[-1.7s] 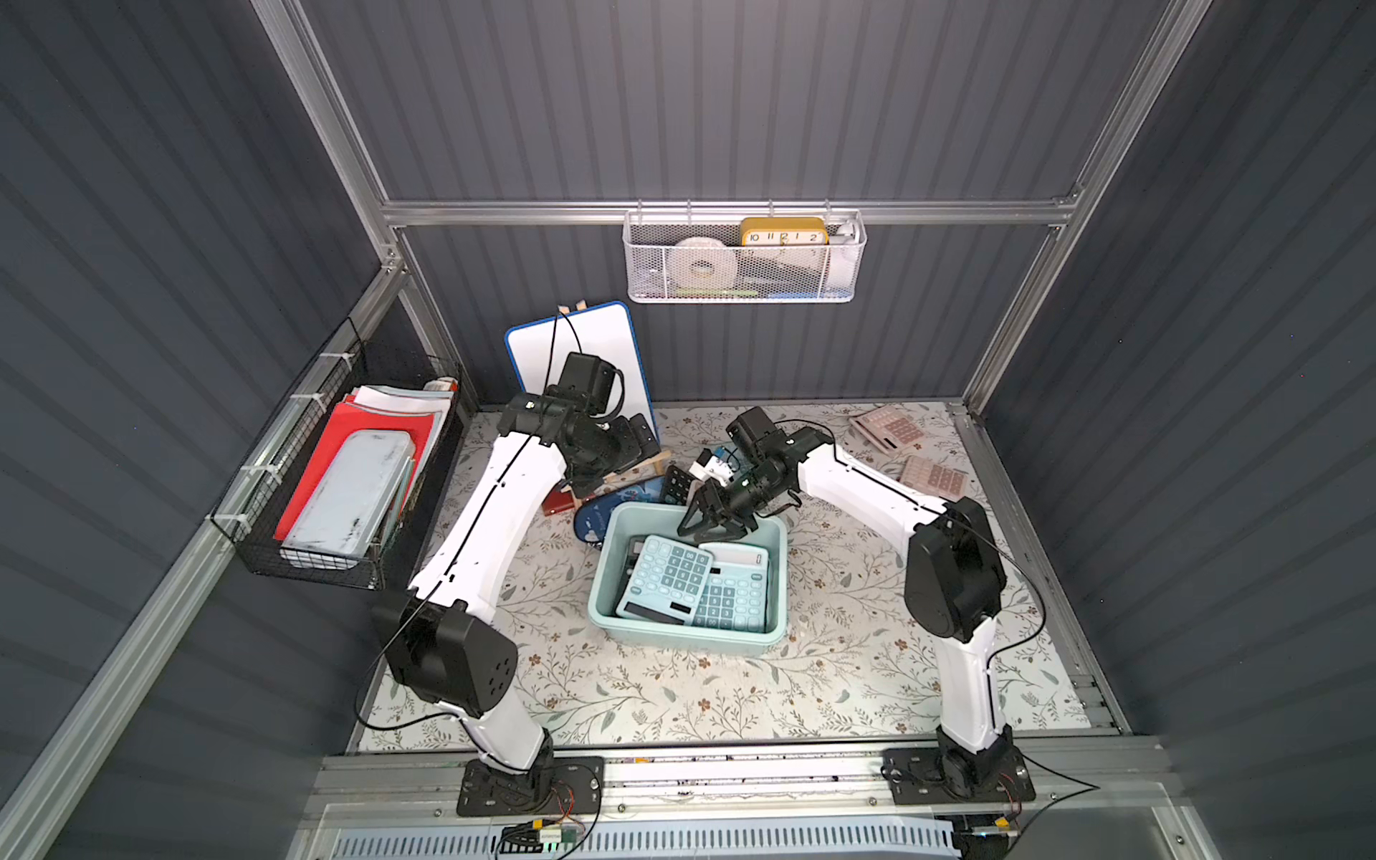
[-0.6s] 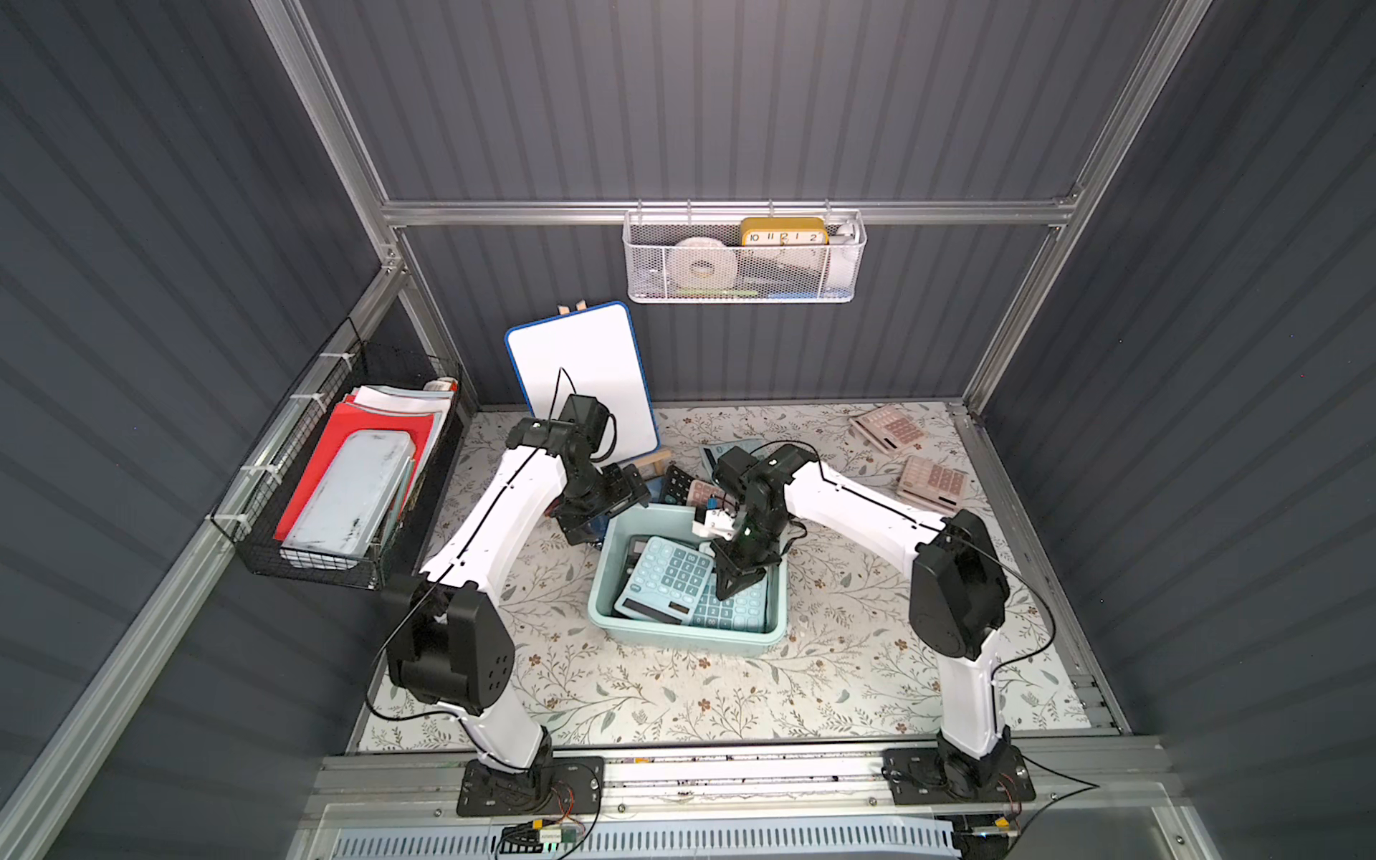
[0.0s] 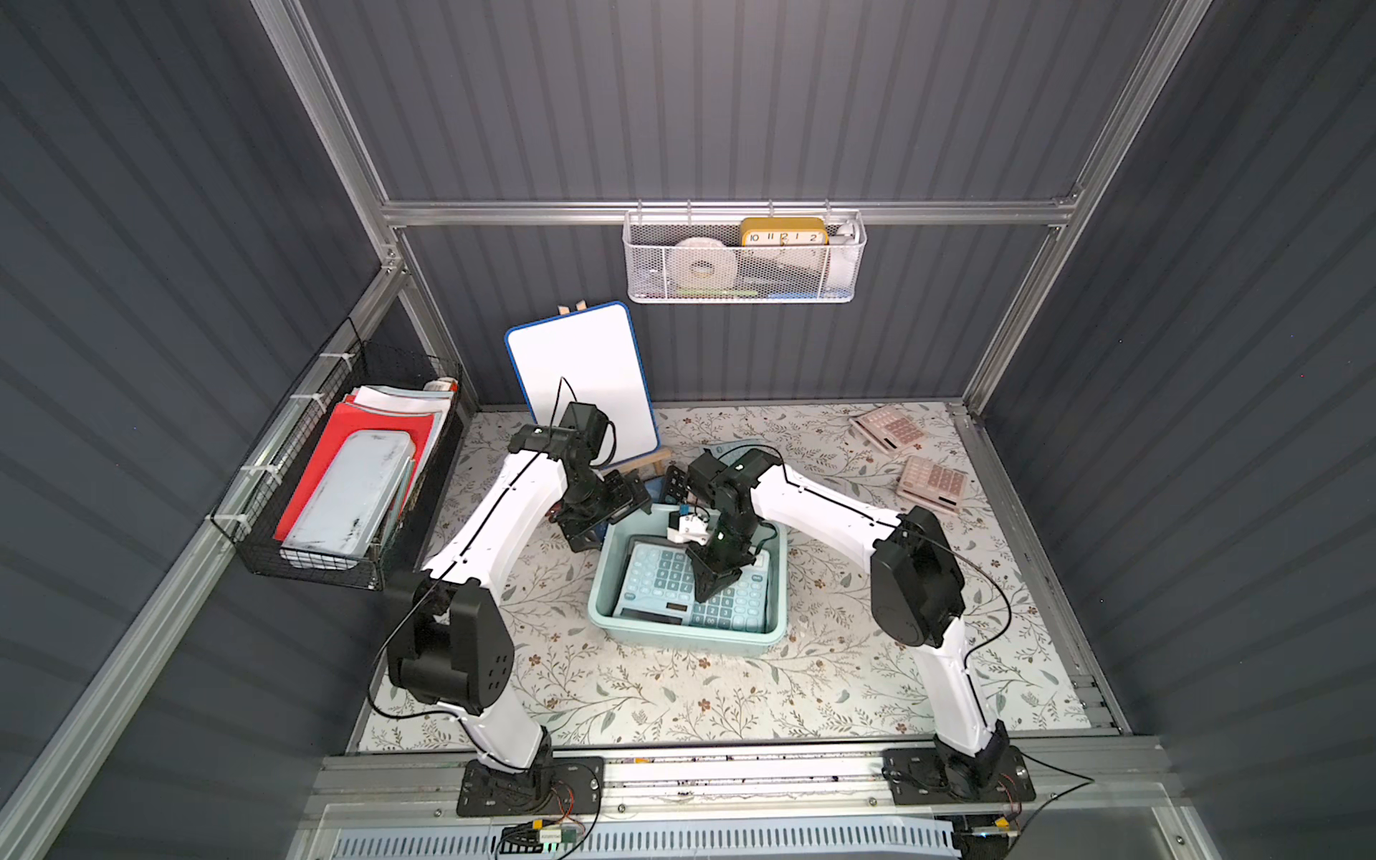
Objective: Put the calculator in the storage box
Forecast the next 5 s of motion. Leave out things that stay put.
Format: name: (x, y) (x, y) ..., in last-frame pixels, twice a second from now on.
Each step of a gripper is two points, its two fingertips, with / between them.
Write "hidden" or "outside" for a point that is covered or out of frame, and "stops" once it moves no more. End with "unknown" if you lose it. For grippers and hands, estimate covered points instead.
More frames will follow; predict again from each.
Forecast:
mint green storage box: (688, 576) (688, 576) (688, 576) (688, 576) (688, 576) (688, 576) (688, 576) (707, 585) (727, 593) stops
light blue calculator: (658, 583) (656, 584) (654, 585) (648, 584) (650, 582) (651, 580) (651, 580) (666, 592) (682, 604) stops
light blue calculator: (729, 587) (729, 587) (729, 587) (729, 587) (729, 587) (729, 587) (729, 587) (746, 594) (763, 602) stops
robot's left gripper: (599, 542)/(646, 512) (601, 543)/(647, 513) (599, 545)/(645, 515) (599, 557)/(646, 528) (596, 520)/(643, 491) (592, 509)/(641, 484) (607, 526)/(652, 498) (628, 545)/(673, 516) (616, 504)/(664, 477) (621, 498)/(665, 477) (650, 500)/(675, 485)
robot's right gripper: (699, 599)/(699, 599) (695, 598)/(696, 597) (705, 617)/(707, 615) (684, 619)/(686, 618) (699, 551)/(720, 546) (736, 480)/(773, 493) (740, 472)/(773, 494) (749, 477)/(781, 502) (760, 454)/(786, 481) (747, 453)/(762, 476) (743, 456)/(756, 478)

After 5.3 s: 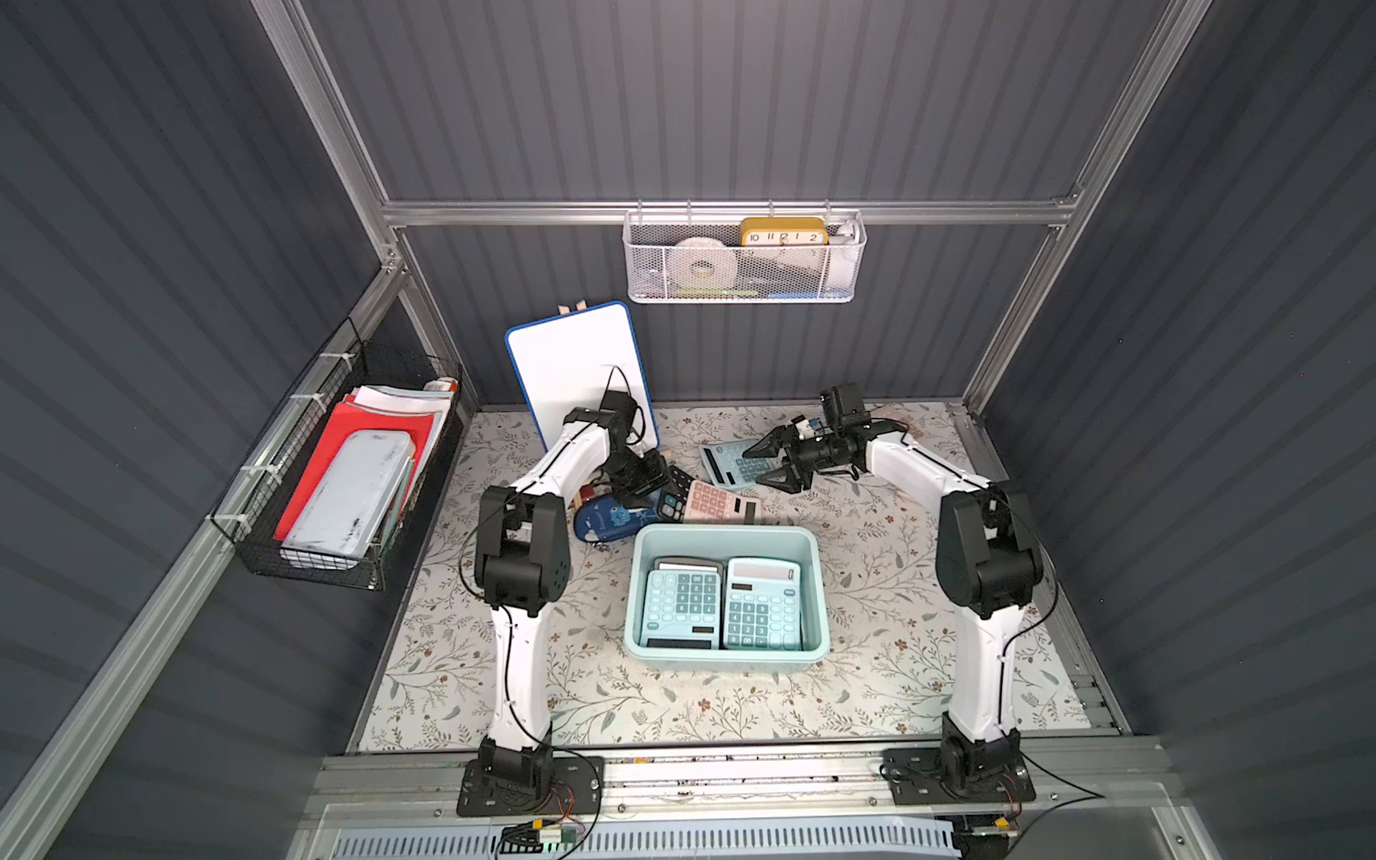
black calculator: (673, 492) (677, 493) (684, 482) (699, 449) (728, 440) (742, 440) (749, 442) (752, 439) (757, 436) (768, 435) (768, 431)
robot's left gripper: (654, 505)/(676, 493) (679, 495)/(684, 492) (672, 475)/(677, 473) (679, 446)/(684, 444) (706, 438)/(709, 434) (719, 443)/(722, 440) (725, 443)/(729, 439) (716, 450)/(735, 424) (686, 434)/(718, 399) (691, 406)/(712, 374) (718, 410)/(735, 385)
robot's right gripper: (743, 456)/(755, 479) (743, 458)/(755, 480) (745, 454)/(758, 477) (762, 441)/(775, 466) (778, 436)/(790, 462) (777, 418)/(782, 442) (774, 425)/(776, 440) (768, 435)/(769, 439) (791, 436)/(792, 441) (808, 447)/(808, 452) (803, 448)/(803, 453)

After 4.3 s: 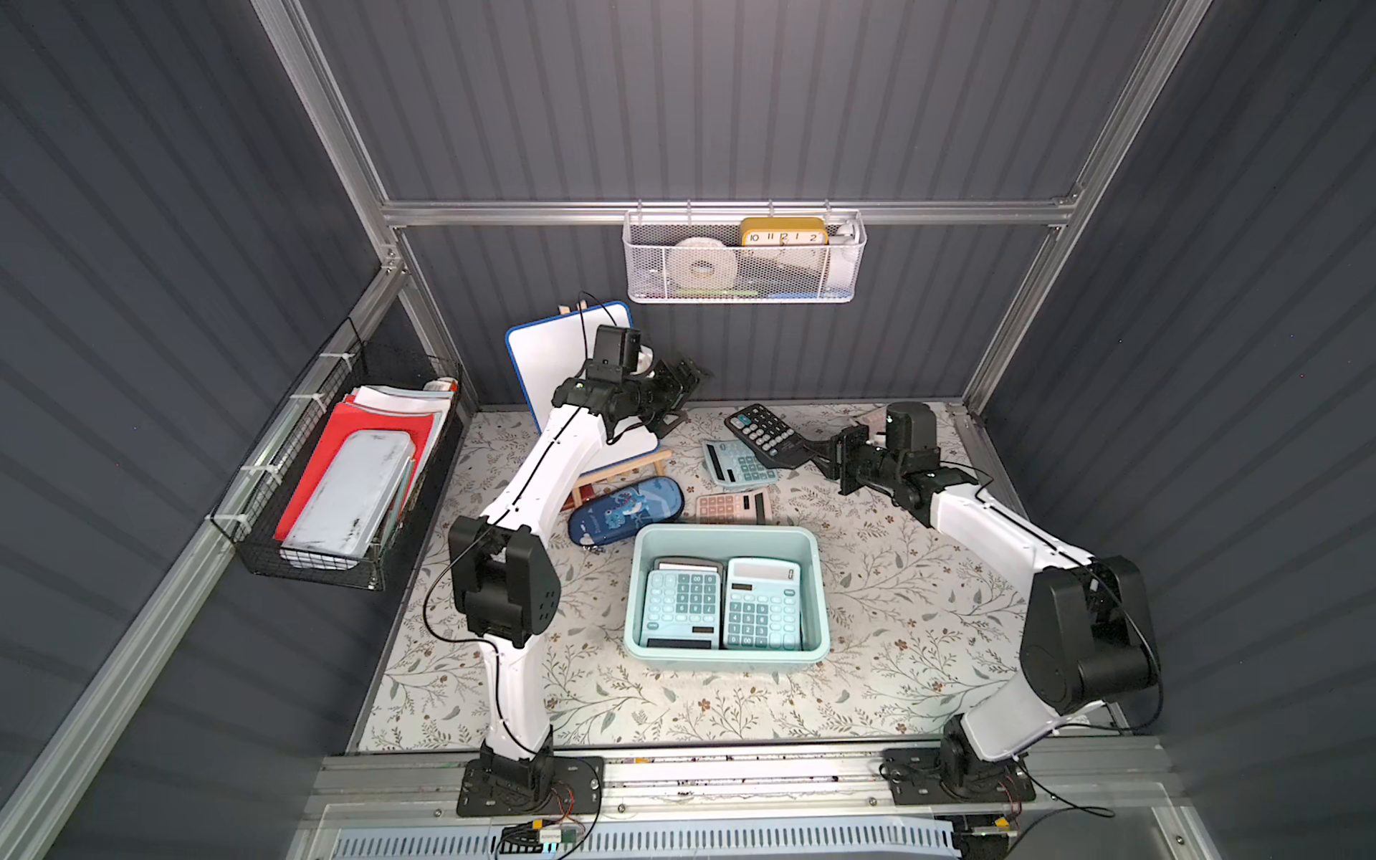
black calculator: (768, 436) (768, 433) (768, 429) (768, 426) (766, 426) (742, 449) (755, 507) (765, 556) (769, 578) (770, 596) (767, 607)
robot's left gripper: (686, 413)/(712, 378) (709, 406)/(727, 378) (726, 403)/(736, 389) (738, 403)/(744, 394) (740, 400)/(743, 395) (714, 422)/(718, 417) (732, 473)/(736, 468) (748, 518)/(752, 514) (749, 539)/(754, 536) (769, 554)/(773, 551) (747, 548)/(783, 534)
robot's right gripper: (806, 446)/(806, 450) (805, 449)/(805, 455) (800, 447)/(799, 453) (800, 444)/(799, 449) (802, 437)/(800, 449) (848, 429)/(845, 470) (854, 452)/(858, 493) (857, 462)/(861, 503) (858, 468)/(863, 510) (848, 461)/(855, 502) (844, 453)/(850, 494)

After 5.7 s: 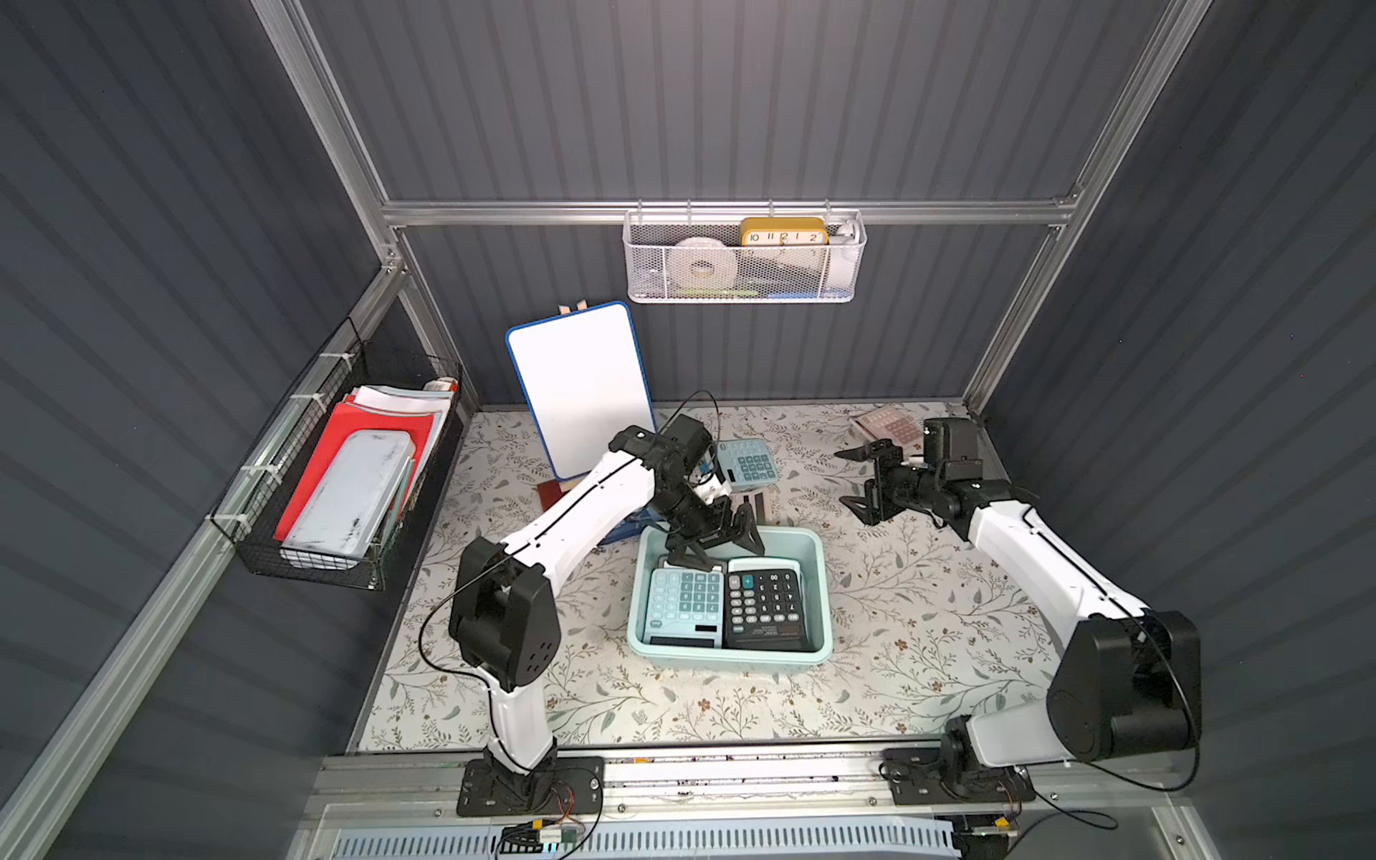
robot's left gripper: (713, 565)/(760, 551) (725, 574)/(773, 561) (724, 496)/(774, 487) (668, 459)/(714, 446) (686, 467)/(728, 452) (711, 480)/(741, 467) (728, 471)/(733, 468) (715, 455)/(737, 446) (719, 470)/(742, 456) (735, 469)/(741, 464) (738, 465)/(738, 465)
robot's right gripper: (837, 455)/(842, 496) (826, 459)/(834, 499) (815, 445)/(827, 482) (801, 438)/(812, 469) (790, 433)/(798, 462) (778, 434)/(784, 458) (782, 439)/(789, 463) (800, 429)/(807, 454) (794, 445)/(802, 470) (799, 440)/(805, 466) (804, 430)/(810, 456)

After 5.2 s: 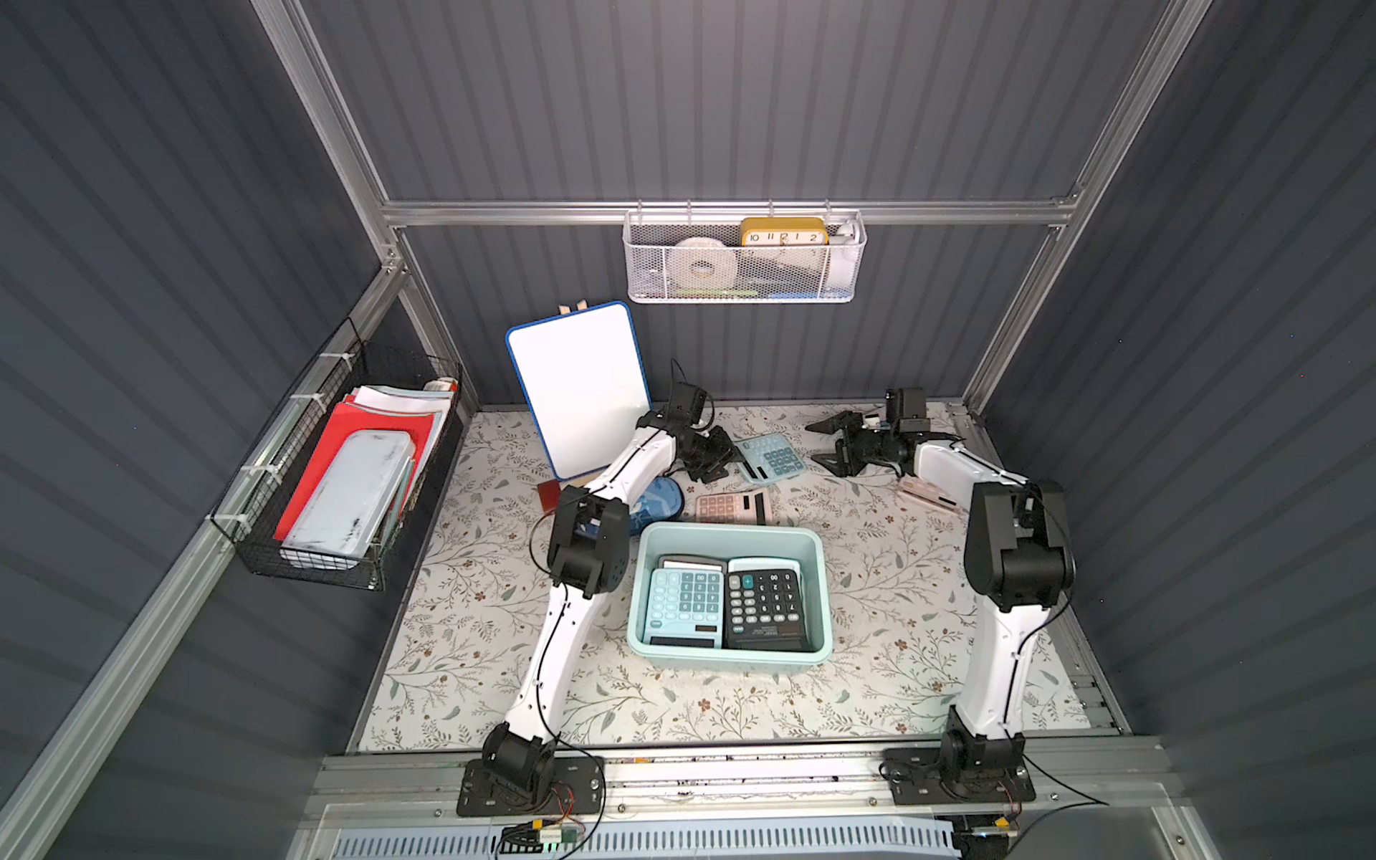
light blue calculator: (768, 458) (767, 458) (766, 458) (765, 447) (768, 444) (773, 465) (775, 465) (772, 456) (768, 439) (768, 419) (755, 411)
robot's left gripper: (729, 472)/(744, 460) (734, 478)/(750, 461) (747, 467)/(750, 464) (740, 460)/(743, 458) (736, 448)/(740, 445) (738, 473)/(741, 470) (741, 472)/(744, 470) (732, 470)/(746, 455) (702, 445)/(732, 409) (717, 424)/(740, 384) (733, 422)/(750, 388)
robot's right gripper: (806, 429)/(812, 455) (809, 433)/(815, 459) (809, 435)/(815, 461) (820, 425)/(826, 453) (832, 424)/(837, 453) (811, 419)/(812, 448) (800, 436)/(801, 452) (793, 438)/(793, 444) (816, 426)/(816, 432) (810, 422)/(809, 429) (790, 415)/(789, 421)

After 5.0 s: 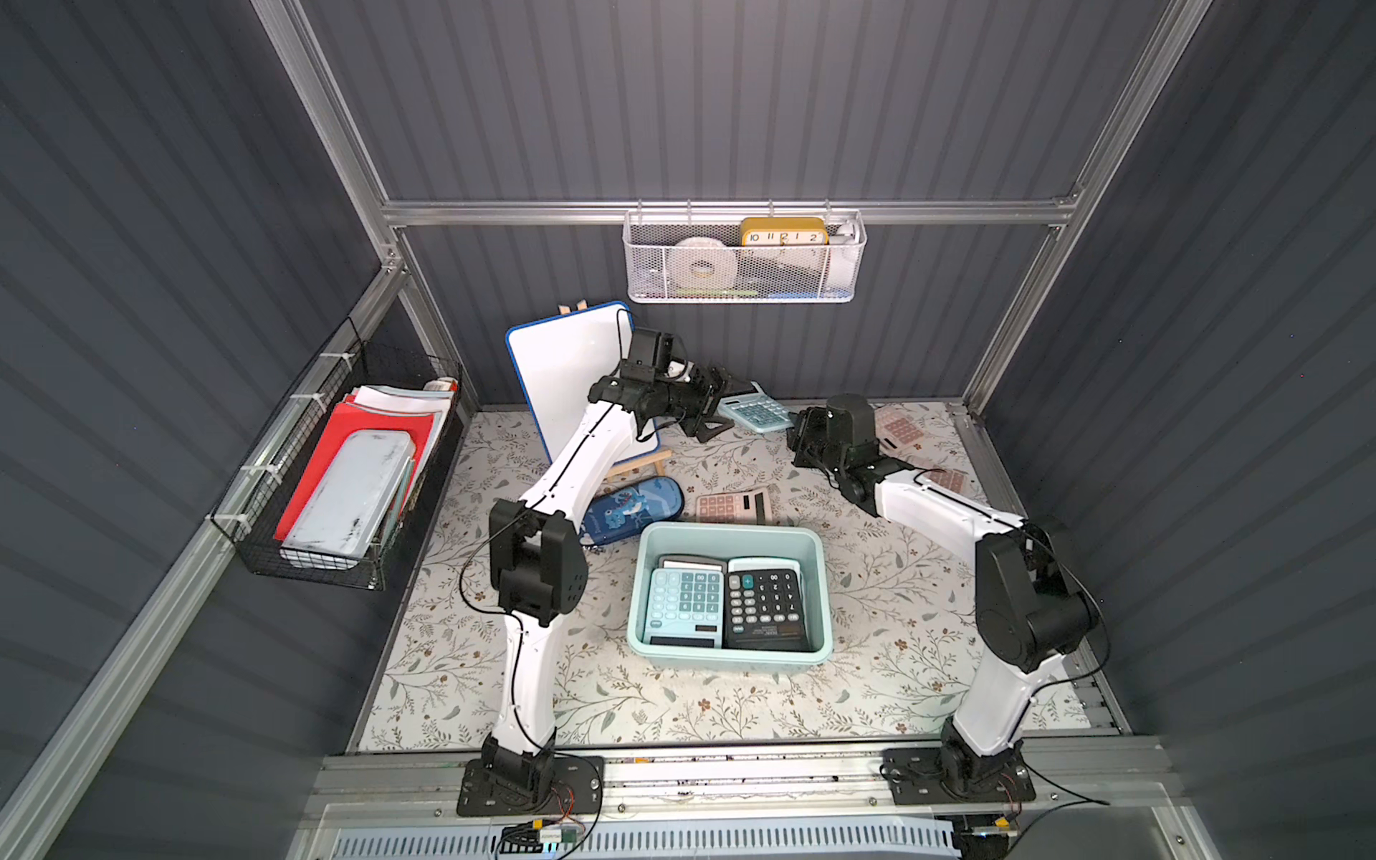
light blue calculator: (755, 411) (749, 396) (745, 401) (738, 424) (737, 451) (741, 461) (744, 469) stops
robot's left gripper: (733, 422)/(750, 388) (746, 418)/(751, 406) (747, 417)/(750, 411) (726, 442)/(729, 436) (724, 465)/(726, 459) (723, 481)/(726, 475) (728, 491)/(730, 484) (729, 493)/(732, 486) (730, 494)/(732, 487) (732, 491)/(734, 483) (722, 491)/(726, 475)
robot's right gripper: (790, 415)/(789, 421) (783, 403)/(781, 410) (785, 408)/(781, 422) (821, 392)/(820, 426) (797, 421)/(806, 442) (774, 431)/(784, 450) (760, 429)/(762, 444) (757, 436)/(758, 451) (755, 444)/(755, 458) stops

